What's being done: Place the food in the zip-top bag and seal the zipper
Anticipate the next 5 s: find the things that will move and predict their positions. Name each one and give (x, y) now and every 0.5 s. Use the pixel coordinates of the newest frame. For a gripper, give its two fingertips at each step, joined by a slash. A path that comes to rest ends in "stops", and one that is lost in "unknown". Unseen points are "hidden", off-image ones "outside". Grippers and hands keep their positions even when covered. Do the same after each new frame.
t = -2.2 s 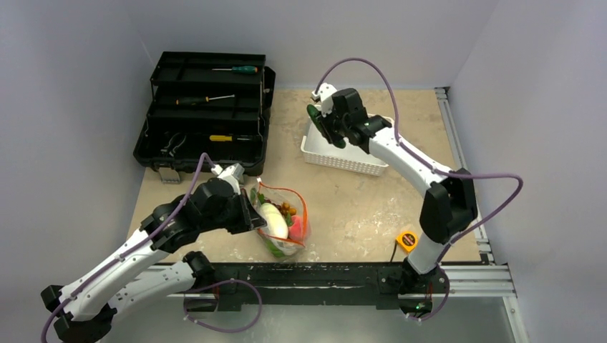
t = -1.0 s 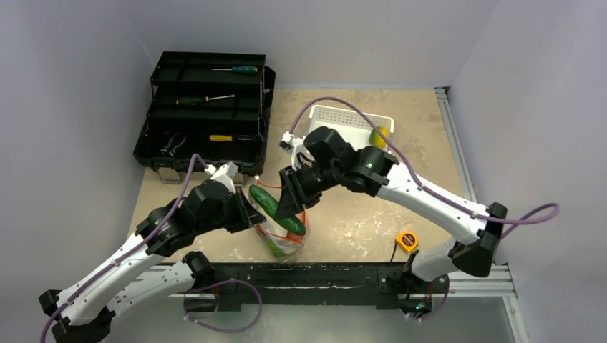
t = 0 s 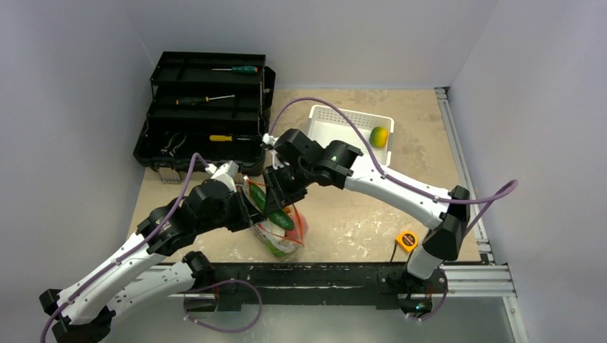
robot's right gripper: (268, 210)/(274, 207) (266, 208)/(272, 205) (260, 209)/(273, 201) (259, 197)/(272, 188) (288, 164)/(310, 155) (349, 126)/(371, 129) (355, 135)/(372, 135) (366, 129)/(383, 129) (365, 137)/(384, 137) (369, 139)/(382, 138) (366, 134)/(379, 134)

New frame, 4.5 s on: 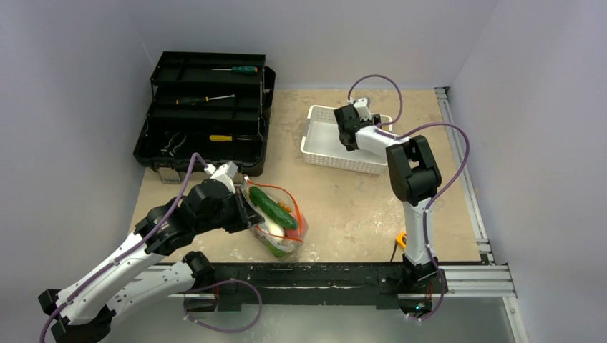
green-yellow mango: hidden hidden (342, 137) (291, 169) (276, 192) (272, 205) (271, 208) (270, 209) (269, 209) (257, 196) (257, 199)
robot's left gripper: (263, 219)/(263, 219) (263, 219)/(263, 219) (264, 219)/(264, 219) (265, 219)/(265, 219) (265, 217)/(265, 217) (261, 219)/(261, 219) (261, 218)/(261, 218) (260, 218)/(260, 218) (260, 219)/(260, 219) (252, 204)/(252, 204) (259, 214)/(259, 214)
robot's right gripper: (369, 139)/(382, 138) (365, 133)/(379, 133) (340, 141)/(354, 140) (294, 174)/(301, 166) (275, 206)/(283, 197) (265, 223)/(277, 213) (264, 222)/(279, 208) (270, 202)/(289, 186) (286, 199)/(289, 197) (281, 177)/(281, 177) (277, 201)/(277, 201)

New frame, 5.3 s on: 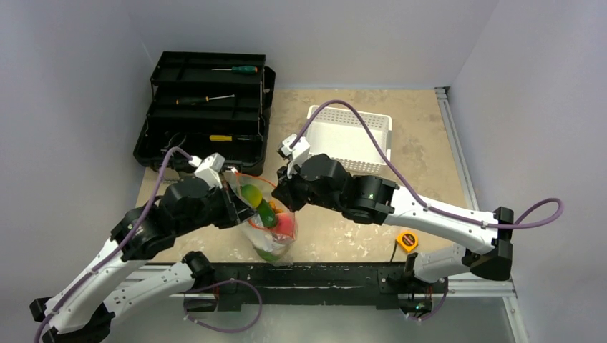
green cucumber: (260, 207) (266, 211) (271, 215) (271, 217) (272, 220) (273, 222) (274, 224) (276, 225) stops
green-yellow mango: (250, 196) (259, 199) (267, 201) (272, 201) (277, 202) (281, 204) (283, 207) (285, 208) stops
clear zip-top bag with orange zipper: (267, 216) (272, 223) (275, 228) (270, 228) (268, 228) (271, 232) stops
red peach: (284, 225) (287, 233) (288, 242) (278, 246) (272, 250) stops
white vegetable: (259, 225) (263, 231) (264, 236) (258, 236) (255, 237) (257, 238) (258, 238) (260, 233) (261, 233) (261, 234) (264, 229)
orange-yellow food piece: (275, 206) hidden hidden hidden hidden hidden hidden (290, 235) stops
robot's left gripper: (256, 211)/(256, 211) (269, 215)/(269, 215) (267, 216)/(267, 216) (268, 209)/(268, 209) (270, 214)/(270, 214) (269, 214)/(274, 215) (275, 214)/(275, 214) (269, 213)/(269, 213) (268, 215)/(268, 215) (269, 218)/(269, 218) (270, 221)/(270, 221)
robot's right gripper: (272, 193)/(272, 193) (268, 218)/(268, 218) (267, 221)/(267, 221) (267, 225)/(267, 225) (259, 230)/(262, 226) (263, 235)/(266, 230) (260, 237)/(263, 232) (276, 205)/(286, 191) (295, 194)/(297, 178) (288, 208)/(284, 193) (285, 203)/(284, 201)

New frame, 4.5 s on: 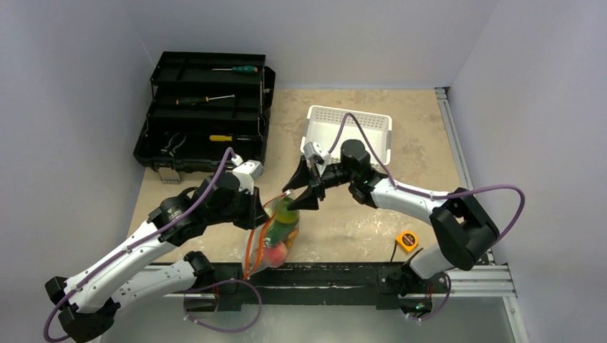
red peach: (274, 254) (272, 250) (270, 246) stops
white vegetable: (261, 234) (265, 228) (268, 222) (272, 216) stops
robot's left gripper: (269, 218)/(269, 218) (270, 221)/(270, 221) (266, 207)/(275, 212) (271, 174)/(282, 181) (291, 170)/(302, 178) (294, 180)/(301, 186) (296, 184)/(298, 186) (295, 185)/(296, 186) (290, 188)/(291, 189) (293, 193)/(293, 194) (287, 191)/(293, 197)
robot's right gripper: (288, 208)/(283, 194) (285, 203)/(285, 202) (286, 197)/(286, 197) (289, 193)/(289, 193) (290, 194)/(290, 194) (290, 195)/(290, 195) (290, 196)/(290, 196) (291, 195)/(291, 195) (294, 196)/(294, 196) (291, 201)/(291, 201) (291, 203)/(291, 203)

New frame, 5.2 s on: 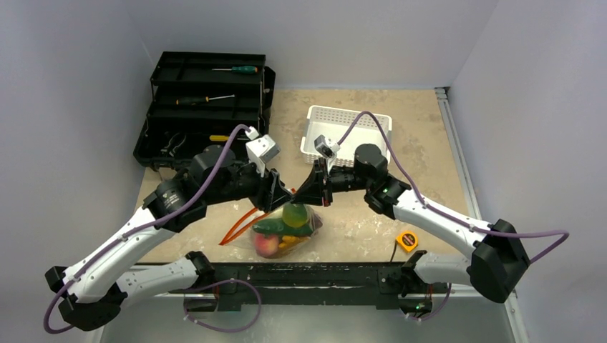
robot's left gripper: (285, 186)/(293, 195) (289, 187)/(295, 193) (290, 192)/(292, 194) (290, 193)/(290, 193) (291, 194)/(291, 194) (290, 192)/(290, 192) (288, 194)/(288, 194) (286, 201)/(286, 201) stops

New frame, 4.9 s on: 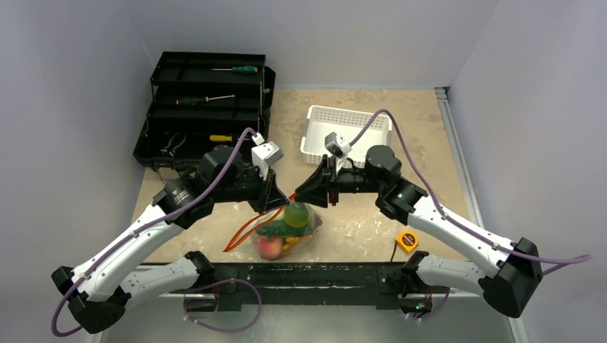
green cucumber: (284, 228) (284, 228) (284, 228) (284, 228) (284, 228) (284, 228) (288, 224) (300, 215) (302, 212) (298, 216) (294, 220)
green-yellow mango: (296, 215) (296, 216) (296, 216) (296, 216) (296, 216) (296, 217) (301, 210) (313, 198) (315, 196) (311, 199) (307, 202)
clear zip-top bag with orange zipper: (279, 228) (279, 229) (279, 229) (279, 229) (279, 230) (279, 230) (284, 225) (295, 213) (296, 209) (292, 217) (288, 224)
red peach: (270, 246) (270, 247) (269, 247) (269, 247) (269, 248) (269, 248) (274, 243) (285, 234) (285, 229) (284, 235) (283, 240)
white vegetable: (271, 220) (271, 220) (270, 220) (270, 220) (270, 220) (270, 221) (276, 216) (291, 205) (294, 201) hidden hidden
orange-yellow food piece: (291, 242) (291, 242) (291, 243) (291, 243) (291, 243) (291, 243) (296, 237) (307, 227) (308, 224) (306, 228) (304, 232)
robot's left gripper: (288, 201)/(288, 201) (288, 201)/(288, 201) (288, 202)/(288, 202) (288, 202)/(288, 202) (288, 202)/(288, 203) (288, 203)/(289, 203) (288, 200)/(289, 200) (288, 199)/(288, 200) (278, 204)/(278, 204) (268, 217)/(268, 217) (274, 216)/(274, 216)
robot's right gripper: (294, 198)/(295, 194) (291, 209)/(290, 204) (296, 198)/(295, 191) (295, 201)/(294, 194) (294, 201)/(293, 200) (291, 202)/(291, 202) (297, 192)/(297, 192) (315, 172)/(315, 172) (330, 167)/(330, 167) (323, 175)/(328, 171) (287, 211)/(285, 185)

